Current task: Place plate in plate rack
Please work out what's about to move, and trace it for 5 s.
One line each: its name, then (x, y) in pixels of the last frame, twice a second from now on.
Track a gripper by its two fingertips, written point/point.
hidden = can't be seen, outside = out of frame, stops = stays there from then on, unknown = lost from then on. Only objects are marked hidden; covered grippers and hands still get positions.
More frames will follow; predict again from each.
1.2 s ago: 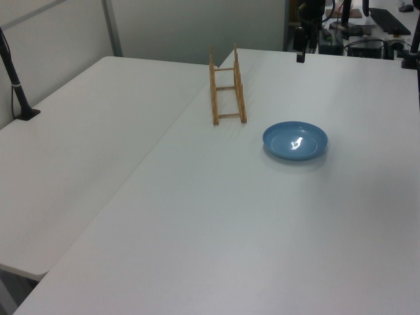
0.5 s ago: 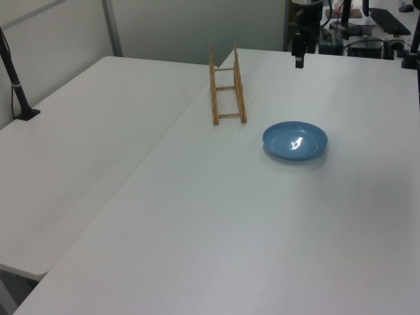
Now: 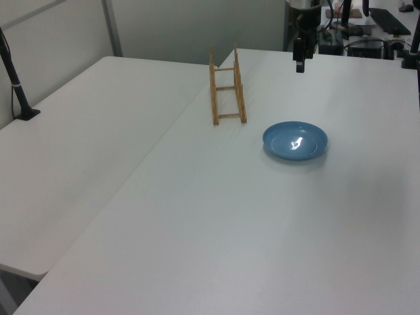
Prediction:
blue plate: (295, 140) (295, 140) (295, 140) (295, 140) (295, 141) (293, 141) (289, 129) (265, 94) (251, 59) (244, 30) (243, 29)
gripper: (309, 59)/(301, 72) (305, 79)/(300, 89) (300, 99)/(298, 107) (296, 117)/(295, 124) (295, 125)/(294, 128) (294, 125)/(294, 126) (288, 109)/(288, 110) (264, 71)/(264, 72) (251, 29)/(251, 30) (258, 2)/(258, 3) (257, 1)/(256, 2)

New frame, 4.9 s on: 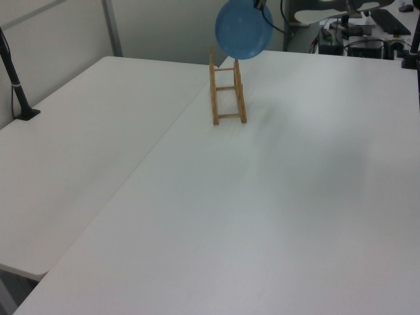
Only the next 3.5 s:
blue plate: (244, 27) (239, 39) (238, 52) (236, 65) (233, 73) (231, 76) stops
gripper: (258, 0)/(257, 1) (251, 9)/(250, 11) (248, 24)/(247, 25) (245, 37)/(244, 39) (241, 47)/(241, 49) (240, 42)/(235, 55) (230, 45)/(211, 62) (253, 97)/(234, 111)

